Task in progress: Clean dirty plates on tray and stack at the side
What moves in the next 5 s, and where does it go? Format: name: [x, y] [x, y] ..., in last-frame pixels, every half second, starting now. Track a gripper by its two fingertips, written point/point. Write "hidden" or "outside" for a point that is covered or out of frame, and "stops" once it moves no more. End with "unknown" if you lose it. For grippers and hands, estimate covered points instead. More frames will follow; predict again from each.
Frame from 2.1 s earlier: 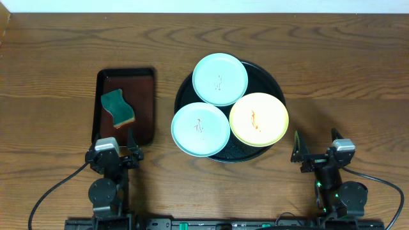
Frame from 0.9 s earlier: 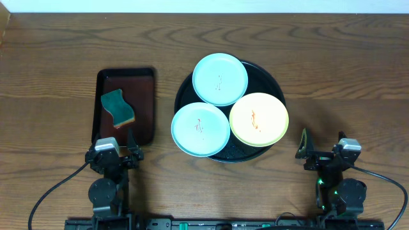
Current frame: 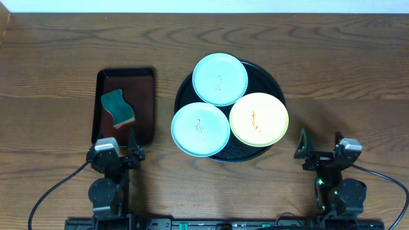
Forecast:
green and yellow sponge: [118, 108] [118, 108] [118, 108] [118, 108] [118, 108] [118, 108] [120, 110] [120, 113] [120, 116] [123, 113] [127, 112]
dark rectangular tray: [124, 107] [124, 107] [124, 107] [124, 107] [124, 107] [124, 107] [124, 109] [124, 113] [124, 114] [124, 116] [123, 120]
robot's left gripper: [103, 134]/[132, 129] [106, 123]/[136, 122] [115, 108]/[143, 103] [103, 118]/[132, 111] [94, 112]/[122, 101] [103, 115]/[124, 107] [120, 112]/[122, 111] [113, 116]/[126, 112] [113, 122]/[127, 117] [123, 122]/[125, 122] [123, 114]/[125, 113]
robot's right gripper: [304, 129]/[335, 132] [302, 125]/[337, 120] [299, 89]/[333, 88] [275, 97]/[303, 96] [253, 107]/[282, 98] [255, 109]/[283, 101] [255, 109]/[282, 101] [255, 109]/[282, 101] [255, 109]/[282, 101] [257, 108]/[283, 100] [240, 121]/[254, 117]

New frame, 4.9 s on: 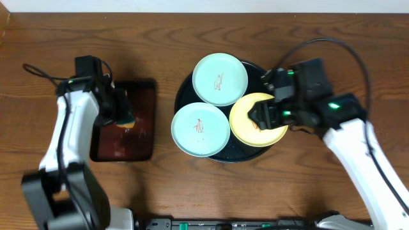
green and yellow sponge: [124, 110] [137, 119] [153, 125] [166, 119] [183, 115] [200, 118] [210, 119] [217, 118] stops
round black tray: [230, 111] [230, 111] [230, 111] [232, 109] [237, 107] [238, 107] [238, 107] [241, 106] [239, 108] stops
light blue plate: [201, 129] [201, 129] [196, 134] [199, 130] [203, 122] [205, 121] [209, 121] [212, 119] stops
light blue plate: [220, 79] [220, 79] [220, 79] [223, 77] [230, 74] [232, 74] [234, 73] [238, 72] [237, 73] [238, 73] [241, 72]
yellow plate: [259, 119] [259, 119] [258, 120] [260, 120] [264, 118] [266, 117] [271, 114] [273, 115] stops
robot's left gripper: [123, 114]/[124, 113] [137, 123]/[139, 122] [151, 127]/[153, 127] [165, 120]/[168, 120] [184, 118]/[186, 118] [202, 121]/[203, 120] [216, 119]/[217, 118] [223, 119]/[225, 118] [220, 128]/[222, 127] [193, 130]/[195, 130] [188, 118]/[190, 117]
robot's right gripper: [247, 116]/[264, 112] [223, 136]/[235, 136] [222, 137]/[222, 137] [226, 129]/[226, 129] [231, 121]/[231, 121] [232, 120]/[232, 120] [238, 119]/[238, 119] [241, 118]/[241, 118] [241, 119]/[241, 119] [235, 122]/[235, 122] [235, 122]/[235, 122]

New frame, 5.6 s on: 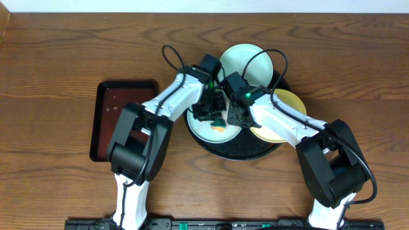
green and yellow sponge: [218, 118] [226, 116] [229, 115] [212, 125] [192, 116] [166, 106] [141, 109] [124, 121] [117, 129] [127, 130] [135, 132]
light blue plate: [215, 118] [219, 117] [220, 117] [214, 119] [213, 118] [215, 113] [220, 106] [225, 99] [227, 95] [225, 95] [223, 96]
robot's left gripper: [220, 119]/[221, 118] [230, 117]/[232, 116] [233, 117]/[235, 117] [208, 128]/[210, 128] [186, 117]/[188, 117] [176, 102]/[178, 102] [118, 118]/[120, 117] [110, 129]/[112, 128] [112, 130]/[114, 129] [118, 128]/[132, 122] [121, 128]/[138, 119]
robot's right gripper: [243, 119]/[243, 119] [246, 119]/[246, 119] [247, 119]/[247, 119] [243, 121]/[243, 121] [242, 122]/[242, 122] [243, 114]/[243, 114] [260, 92]/[260, 92] [256, 85]/[256, 85] [250, 86]/[250, 86] [250, 86]/[250, 86] [245, 89]/[245, 89]

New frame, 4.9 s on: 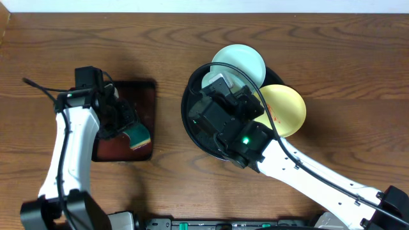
light blue plate: [224, 96] [221, 97] [239, 82] [300, 83] [343, 96] [341, 109] stops
yellow plate: [276, 111] [276, 111] [276, 111] [276, 111] [276, 111] [276, 111] [276, 111] [276, 111] [270, 112] [267, 114] [266, 114]
robot's left gripper: [122, 129]/[138, 120] [121, 128]/[139, 119] [121, 129]/[139, 119] [121, 128]/[139, 119] [121, 128]/[139, 119] [121, 128]/[139, 119] [121, 129]/[140, 120] [113, 133]/[132, 124] stops
robot's right gripper: [246, 88]/[246, 88] [244, 89]/[244, 89] [265, 86]/[265, 86] [334, 88]/[334, 88] [374, 111]/[374, 111] [367, 119]/[374, 126] [344, 101]/[356, 107] [315, 112]/[327, 115] [300, 116]/[303, 116] [299, 111]/[309, 112] [292, 113]/[293, 113]

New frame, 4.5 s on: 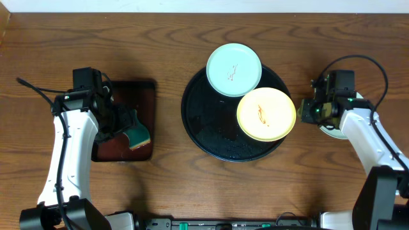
yellow plate: [267, 114] [266, 114] [254, 115] [230, 126] stops
robot's left gripper: [113, 133]/[132, 124] [113, 133]/[132, 124] [113, 134]/[132, 125] [113, 134]/[132, 125] [113, 134]/[132, 125] [113, 135]/[132, 126] [121, 139]/[135, 133] [129, 133]/[144, 127] [133, 131]/[135, 130] [125, 133]/[139, 127] [124, 128]/[136, 123]
robot's right gripper: [299, 111]/[309, 112] [292, 113]/[293, 113] [281, 112]/[281, 112] [253, 121]/[260, 122] [258, 117]/[266, 116] [258, 121]/[258, 121] stops

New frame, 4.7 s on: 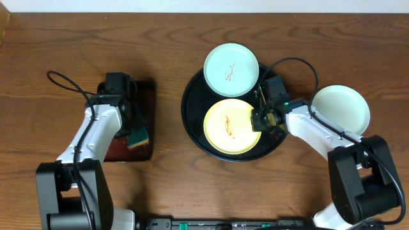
green and yellow sponge: [135, 130] [134, 132] [135, 133] [136, 131] [135, 128] [149, 117] [190, 111] [224, 120] [240, 124] [248, 124] [236, 131]
yellow plate: [232, 127] [232, 127] [233, 127] [233, 127] [233, 127] [234, 126] [235, 126] [236, 126] [241, 126] [243, 126] [234, 129]
robot's left gripper: [123, 129]/[137, 122] [128, 127]/[129, 126] [120, 130]/[139, 123] [129, 137]/[140, 133] [135, 136]/[137, 135] [141, 116]/[143, 115] [191, 108]/[193, 108] [226, 128]/[227, 128] [242, 128]/[244, 128] [252, 129]/[254, 128] [233, 137]/[234, 137]
robot's right gripper: [259, 121]/[259, 121] [259, 122]/[259, 122] [260, 122]/[260, 122] [260, 122]/[260, 122] [260, 122]/[260, 122] [260, 122]/[260, 122] [262, 122]/[262, 122] [262, 122]/[262, 122] [269, 119]/[269, 119] [269, 119]/[269, 119] [257, 125]/[257, 125]

